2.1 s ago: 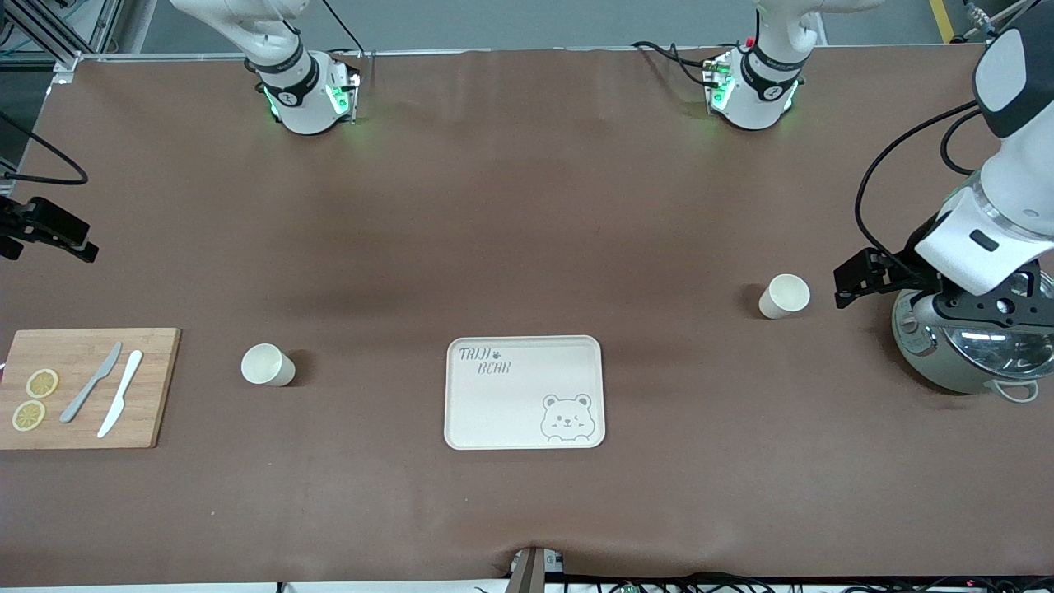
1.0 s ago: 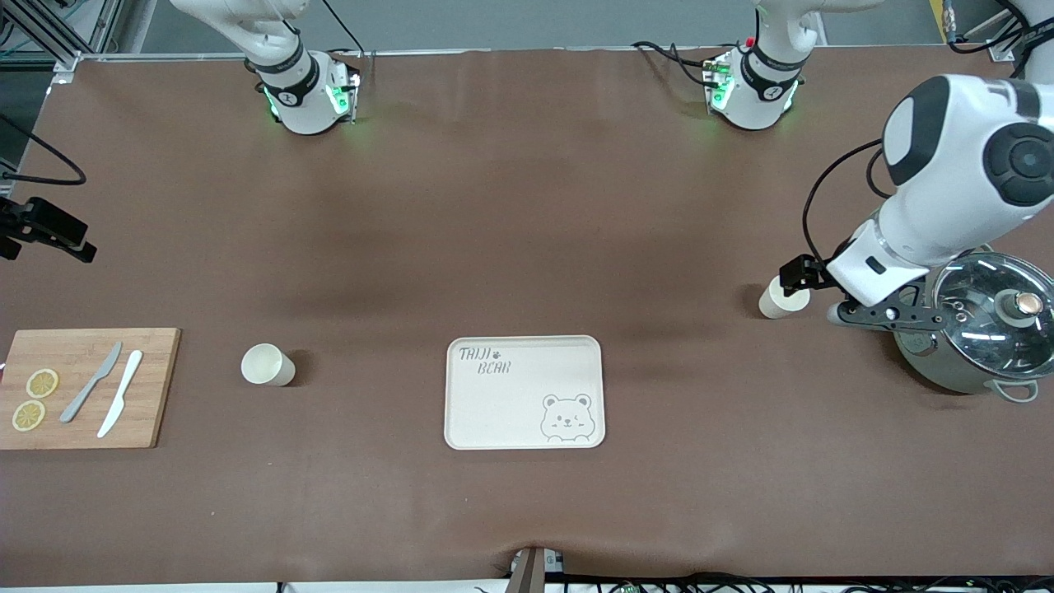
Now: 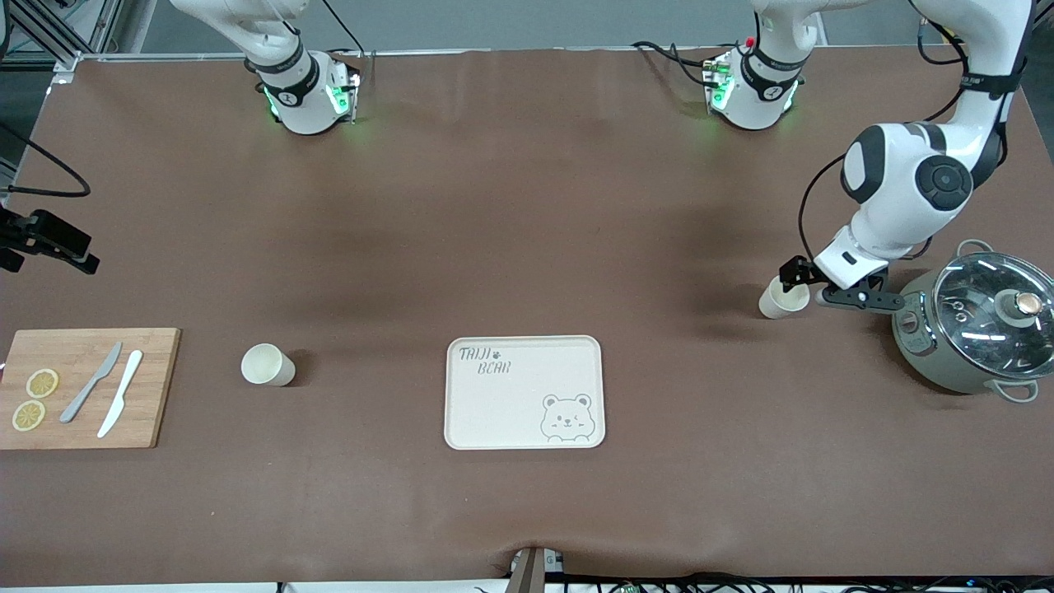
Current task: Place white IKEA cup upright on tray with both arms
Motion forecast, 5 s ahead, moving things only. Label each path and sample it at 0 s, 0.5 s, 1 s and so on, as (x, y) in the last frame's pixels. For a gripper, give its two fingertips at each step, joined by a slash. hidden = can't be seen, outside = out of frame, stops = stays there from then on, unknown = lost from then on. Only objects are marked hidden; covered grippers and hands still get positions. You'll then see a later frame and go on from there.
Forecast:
white cup: (784, 296) (784, 296) (784, 296) (784, 296) (784, 296) (784, 299) (786, 320) (715, 354) (663, 377) (624, 375) (587, 369)
robot's left gripper: (786, 290)/(832, 295) (777, 303)/(821, 308) (775, 306)/(819, 312) (787, 303)/(832, 310) (780, 292)/(823, 299) (782, 298)/(797, 300) (794, 326)/(796, 326) (725, 359)/(727, 358) (674, 379)/(675, 379) (604, 358)/(605, 358) (583, 366)/(585, 365)
robot's right gripper: (24, 266)/(94, 268) (21, 273)/(92, 274) (64, 321)/(128, 318) (81, 345)/(141, 342) (110, 365)/(165, 364) (134, 372)/(186, 370) (164, 383)/(211, 383) (183, 380)/(228, 380) (197, 373)/(241, 372) (208, 364)/(251, 362) (212, 363)/(255, 361)

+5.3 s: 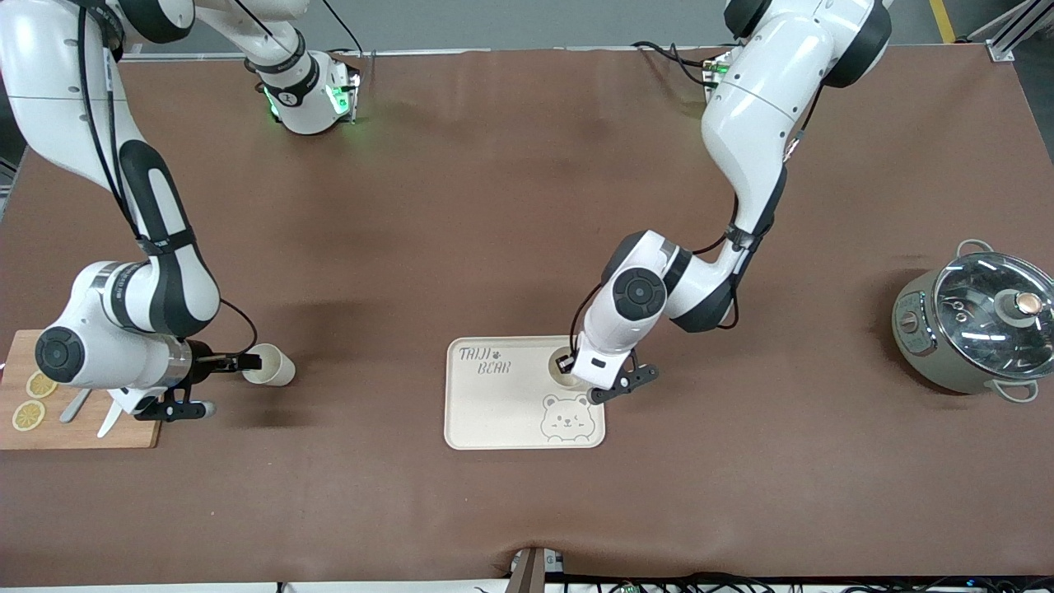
white cup: (267, 366) (267, 366) (267, 366) (267, 366) (267, 366) (267, 366) (267, 366) (266, 367) (265, 369) (279, 368) (362, 351)
robot's left gripper: (577, 367)/(578, 366) (572, 368)/(573, 368) (563, 376)/(585, 364) (583, 379)/(626, 356) (790, 409)/(842, 397) (887, 365)/(946, 360) (910, 253)/(980, 255) (880, 231)/(949, 236) stops
robot's right gripper: (216, 366)/(258, 364) (206, 362)/(250, 359) (203, 360)/(247, 357) (203, 363)/(248, 361) (220, 360)/(264, 357) (222, 363)/(265, 361) (227, 369)/(269, 367) (244, 372)/(260, 371) (250, 373)/(252, 373) (261, 368)/(262, 368) (334, 352)/(335, 352)

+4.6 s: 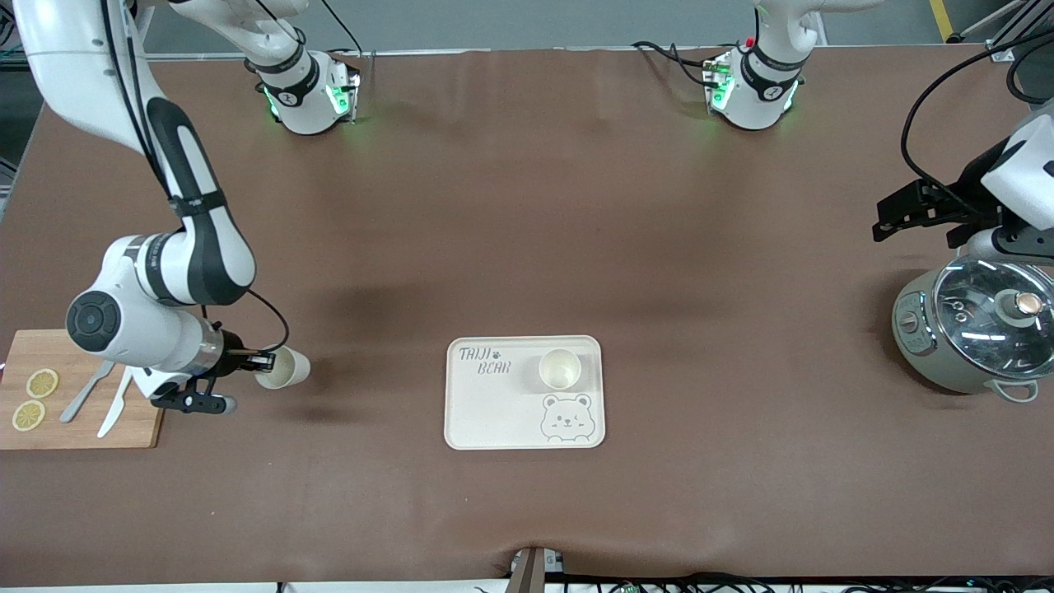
white cup: (282, 367) (375, 349) (455, 340) (486, 352) (488, 364) stops
robot's right gripper: (266, 366)/(267, 367) (353, 347)/(355, 347) (447, 330)/(449, 331) (471, 346)/(472, 347) (475, 360)/(477, 361) (474, 364)/(476, 365) (461, 363)/(480, 374) (418, 348)/(463, 369) (303, 206)/(364, 224) (131, 152)/(196, 157) (41, 162)/(107, 165)

